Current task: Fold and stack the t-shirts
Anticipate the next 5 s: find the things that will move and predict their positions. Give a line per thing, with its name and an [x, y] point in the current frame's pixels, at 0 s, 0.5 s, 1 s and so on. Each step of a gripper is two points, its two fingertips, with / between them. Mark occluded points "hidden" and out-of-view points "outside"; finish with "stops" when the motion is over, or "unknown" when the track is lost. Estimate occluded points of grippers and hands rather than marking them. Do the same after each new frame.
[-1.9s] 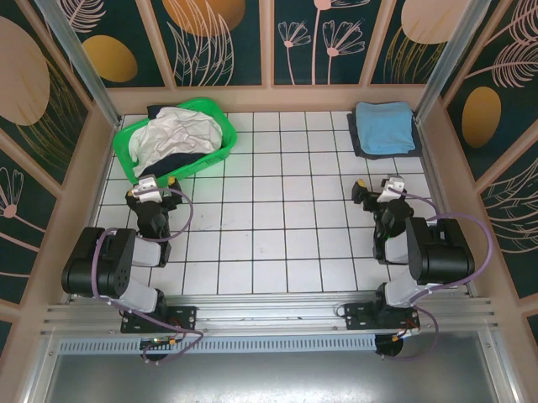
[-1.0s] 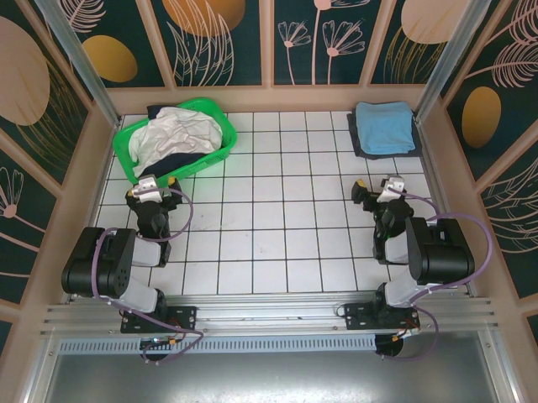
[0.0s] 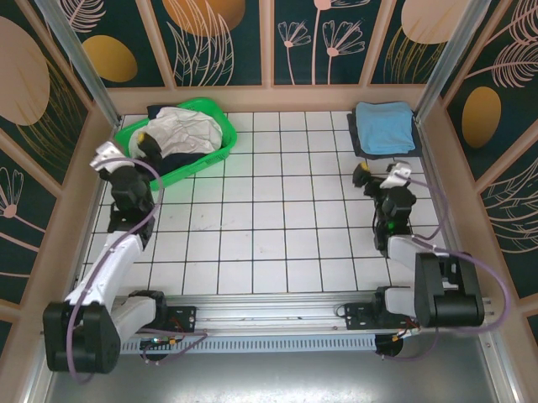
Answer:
green plastic basket: [175, 141] [175, 141] [190, 144] [205, 147] [212, 149] [206, 147] [200, 146] [197, 143] [154, 151] [134, 146] [129, 141]
crumpled white t-shirt: [175, 138] [175, 138] [188, 139] [201, 140] [208, 141] [204, 140] [200, 139] [197, 138] [148, 146] [127, 144] [121, 142]
navy t-shirt: [171, 148] [171, 148] [184, 149] [198, 150] [204, 151] [199, 150] [194, 150] [191, 147] [147, 158] [129, 153] [128, 149]
robot's left gripper: [95, 174]/[109, 144] [161, 140]/[180, 116] [214, 129]/[227, 120] [232, 141]/[239, 138] [252, 145]/[257, 143] [212, 127]/[230, 120] [160, 166]/[183, 170] [165, 166]/[180, 171] [156, 166]/[160, 167] [144, 152]/[147, 152] [130, 140]/[149, 140]
robot's right gripper: [380, 166]/[407, 179] [355, 180]/[376, 195] [351, 188]/[373, 202] [355, 190]/[377, 205] [353, 191]/[374, 207] [351, 192]/[373, 206] [349, 185]/[370, 199] [348, 189]/[370, 203] [351, 188]/[373, 203] [354, 190]/[376, 204] [356, 191]/[379, 206]

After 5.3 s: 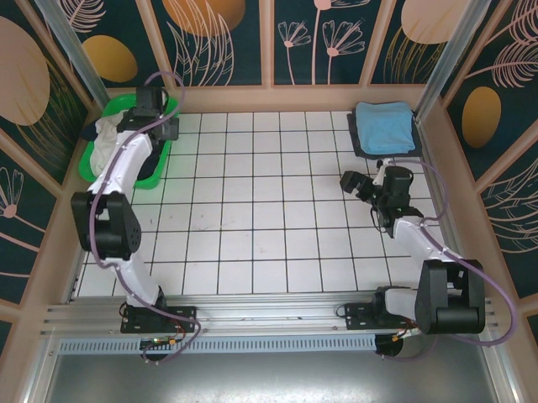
navy t-shirt: [129, 149] [130, 149] [130, 148] [130, 148] [131, 147] [131, 142] [131, 144] [132, 148] [132, 148] [130, 122] [132, 102]
robot's left gripper: [111, 129]/[142, 122] [109, 147]/[130, 137] [124, 148]/[132, 144] [127, 144]/[128, 144] [123, 139]/[124, 139] [109, 115]/[109, 114] [97, 128]/[109, 119] [121, 151]/[136, 139] [137, 147]/[141, 145] [82, 63]/[82, 63] [39, 31]/[39, 30]
robot's right gripper: [359, 179]/[383, 193] [349, 171]/[374, 184] [348, 173]/[372, 184] [348, 172]/[371, 184] [351, 175]/[375, 187] [353, 180]/[377, 192] [361, 183]/[387, 196] [362, 184]/[386, 198] [360, 187]/[384, 200] stops

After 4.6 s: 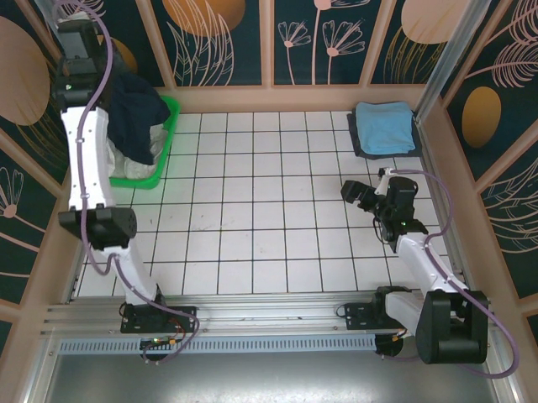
navy t-shirt: [129, 115] [133, 99] [193, 92] [298, 229] [296, 216] [293, 203] [290, 191] [287, 189] [284, 187] [282, 186] [279, 186]
robot's left gripper: [72, 59]/[72, 58] [40, 26]/[41, 26] [145, 6]/[145, 6] [158, 108]/[178, 84] [203, 196]/[223, 184] [221, 199]/[222, 199] [201, 145]/[205, 142] [196, 160]/[211, 151] [234, 176]/[249, 170] [298, 145]/[317, 145] [295, 160]/[296, 160]
robot's right gripper: [360, 186]/[385, 200] [360, 189]/[384, 203] [355, 185]/[377, 196] [347, 183]/[369, 192] [314, 229]/[339, 232] [325, 227]/[327, 227] [342, 141]/[343, 141] [306, 86]/[320, 89] [342, 150]/[367, 158] [332, 213]/[351, 222] [300, 218]/[318, 223]

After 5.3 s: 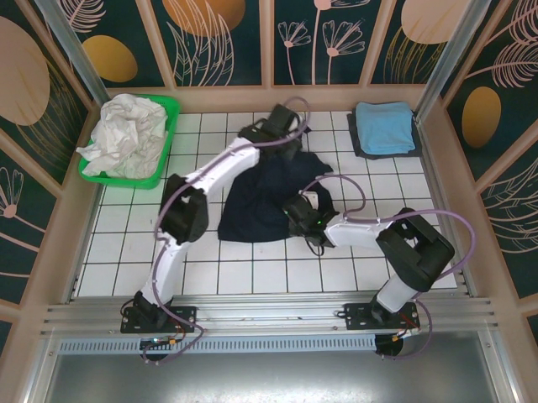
navy t-shirt: [275, 186] [276, 147] [282, 113] [267, 180] [267, 180] [267, 180] [267, 180] [268, 178] [270, 177] stops
robot's left gripper: [270, 133]/[270, 133] [193, 79]/[194, 79] [165, 96]/[167, 95] [169, 196]/[188, 186] [192, 198]/[206, 192] [195, 200]/[214, 192] [214, 210]/[223, 207] [205, 197]/[205, 197] [200, 196]/[200, 196] [194, 194]/[194, 194] [187, 182]/[187, 182]
robot's right gripper: [314, 216]/[315, 216] [379, 140]/[380, 140] [394, 137]/[395, 137] [356, 200]/[371, 208] [346, 176]/[361, 182] [352, 177]/[360, 180] [357, 181]/[357, 181] [363, 171]/[364, 171] [353, 180]/[362, 183] [358, 180]/[358, 180] [371, 170]/[371, 170]

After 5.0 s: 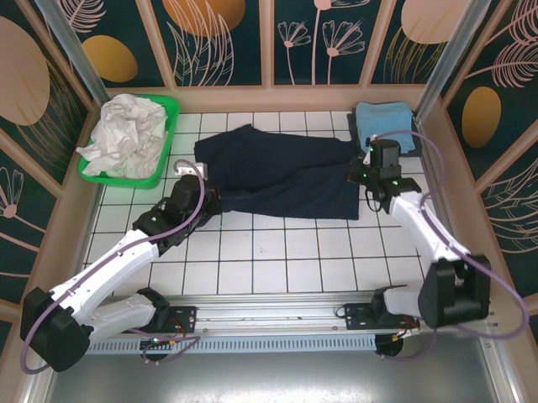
navy t-shirt: [274, 175] [273, 156] [268, 152] [263, 161] [282, 189] [286, 191] [286, 191] [286, 191] [287, 186] [289, 178] [269, 164]
robot's left gripper: [187, 182]/[188, 182] [162, 136]/[163, 135] [162, 10]/[163, 10] [147, 130]/[147, 130] [165, 155]/[178, 147] [202, 226]/[219, 219] [201, 226]/[216, 219] [203, 240]/[217, 235] [201, 245]/[217, 240] [211, 222]/[211, 222] [118, 135]/[118, 134]
robot's right gripper: [370, 170]/[371, 170] [366, 138]/[366, 138] [372, 37]/[372, 37] [371, 149]/[372, 149] [389, 156]/[389, 156] [381, 179]/[381, 179] [380, 182]/[380, 182] [380, 183]/[380, 183] [381, 184]/[382, 184] [379, 185]/[379, 185] [406, 121]/[406, 121]

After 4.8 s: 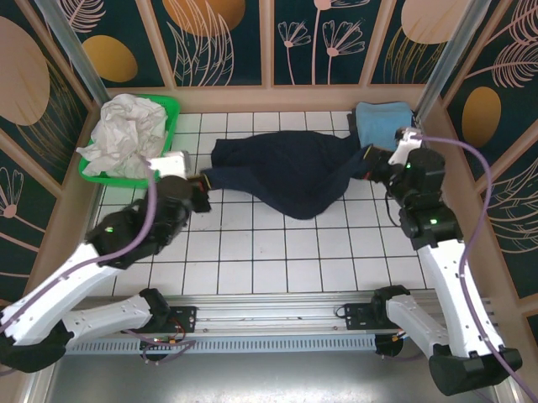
navy t-shirt: [288, 170] [252, 165] [257, 182] [261, 127] [254, 111] [263, 167] [267, 188] stops
robot's left gripper: [170, 167]/[170, 167] [37, 98]/[37, 98] [122, 90]/[123, 90] [139, 56]/[139, 56] [78, 58]/[79, 58] [144, 198]/[145, 198] [141, 199]/[150, 187] [178, 183]/[188, 176] [167, 211]/[179, 202] [179, 217]/[189, 210] [180, 210]/[180, 210]
robot's right gripper: [388, 153]/[388, 153] [445, 86]/[446, 86] [380, 109]/[381, 109] [373, 101]/[373, 101] [402, 65]/[402, 66] [386, 204]/[387, 204] [364, 183]/[378, 191] [337, 194]/[351, 200] [358, 212]/[373, 220] [380, 227]/[392, 238] [381, 236]/[386, 241]

